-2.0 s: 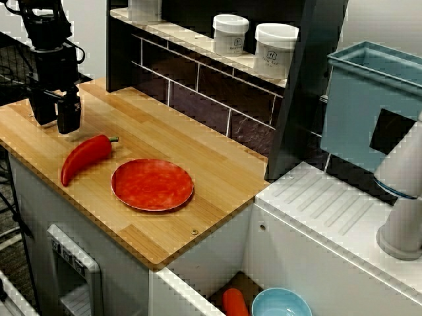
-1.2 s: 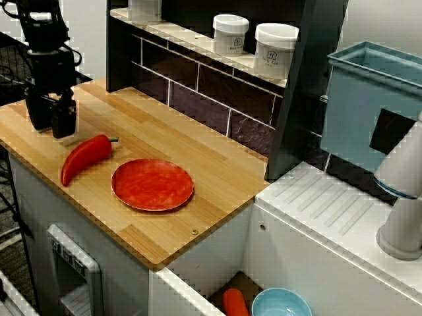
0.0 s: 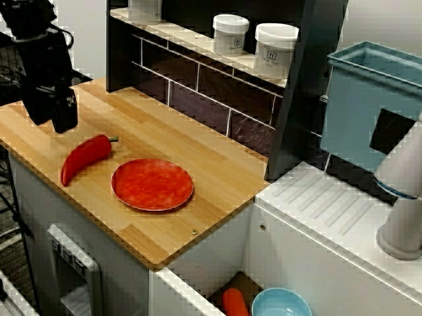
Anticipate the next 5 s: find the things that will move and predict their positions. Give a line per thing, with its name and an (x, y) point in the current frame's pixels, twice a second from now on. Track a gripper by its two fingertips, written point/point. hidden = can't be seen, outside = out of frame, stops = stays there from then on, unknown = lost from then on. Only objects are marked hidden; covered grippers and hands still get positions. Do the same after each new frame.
red chili pepper: (86, 155) (86, 155) (86, 155) (86, 150) (86, 144) (86, 139) (108, 151) (132, 165) (135, 173) (139, 178) (140, 178)
black robot gripper: (44, 122)/(66, 130) (58, 136)/(82, 146) (73, 145)/(98, 156) (74, 143)/(97, 153) (75, 140)/(96, 150) (76, 137)/(95, 147) (99, 148)/(118, 160) (122, 161)/(141, 173) (120, 165)/(142, 178) (105, 150)/(130, 162) (95, 140)/(119, 150)

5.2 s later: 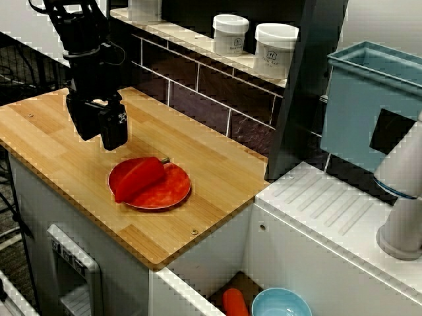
red chili pepper: (140, 178) (140, 178) (140, 178) (139, 174) (134, 165) (133, 163) (132, 160) stops
red plate: (150, 183) (150, 183) (150, 183) (149, 180) (144, 171) (142, 168) (139, 165) (136, 162) stops
black robot gripper: (92, 137)/(115, 147) (99, 147)/(123, 158) (109, 158)/(134, 169) (112, 154)/(136, 165) (106, 148)/(131, 159) (93, 131)/(117, 142) (80, 115)/(103, 125) (69, 104)/(91, 114) (70, 116)/(92, 124) (80, 125)/(104, 133) (105, 138)/(130, 147)

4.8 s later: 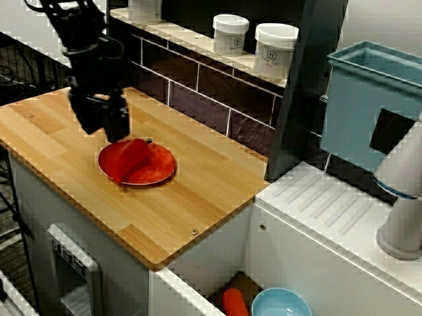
red chili pepper: (131, 158) (131, 158) (131, 158) (122, 144) (105, 120) (90, 103) (79, 98) (77, 104) (83, 113) (92, 117) (92, 117)
black robot gripper: (94, 131)/(118, 140) (120, 147)/(147, 157) (126, 153)/(150, 165) (117, 142)/(139, 153) (100, 120)/(122, 130) (85, 103)/(106, 112) (75, 99)/(96, 107) (68, 100)/(89, 108) (63, 103)/(85, 111) (59, 106)/(80, 114) (51, 104)/(71, 112)

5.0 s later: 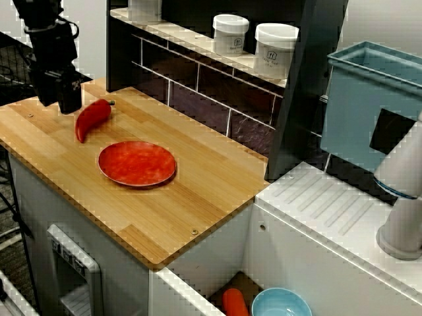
red chili pepper: (92, 117) (92, 117) (92, 117) (92, 117) (92, 117) (92, 117) (92, 117) (92, 117) (85, 109) (83, 102) (93, 105)
black robot gripper: (51, 104)/(71, 112) (45, 117)/(63, 126) (52, 120)/(66, 133) (56, 106)/(70, 119) (57, 89)/(73, 98) (64, 98)/(85, 105) (71, 107)/(96, 111) (81, 116)/(105, 121) (76, 110)/(98, 116) (76, 103)/(97, 110) (87, 103)/(107, 112)

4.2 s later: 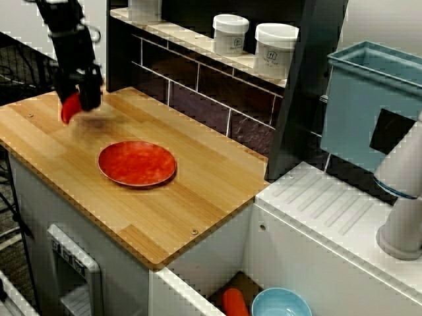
red chili pepper: (77, 101) (87, 103) (97, 106) (107, 109) (123, 137) (136, 163) (135, 160) stops
red plate: (137, 163) (137, 163) (137, 163) (137, 163) (137, 163) (138, 162) (145, 164) stops
black robot gripper: (70, 103)/(91, 109) (81, 103)/(101, 110) (91, 103)/(112, 112) (102, 103)/(122, 114) (119, 129)/(138, 142) (133, 154)/(152, 169) (129, 152)/(150, 166) (123, 147)/(145, 160) (109, 134)/(130, 144) (100, 124)/(116, 136) (108, 127)/(113, 140)

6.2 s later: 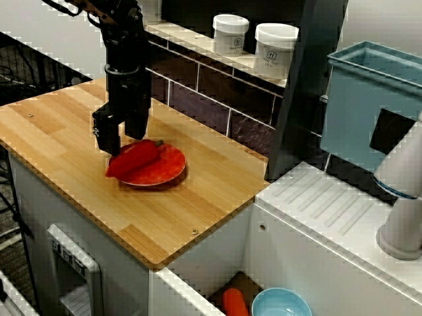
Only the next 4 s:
red chili pepper: (133, 157) (136, 162) (139, 166) (140, 171) (140, 177) (137, 179) (133, 176) stops
red plate: (147, 163) (152, 166) (156, 169) (159, 174) (160, 179) (159, 183) (155, 186) stops
black robot gripper: (134, 138)/(111, 154) (140, 145)/(116, 160) (146, 153)/(122, 167) (150, 159)/(124, 173) (150, 163)/(124, 178) (146, 162)/(119, 177) (134, 144)/(110, 158) (130, 139)/(113, 155) (110, 142)/(112, 161)

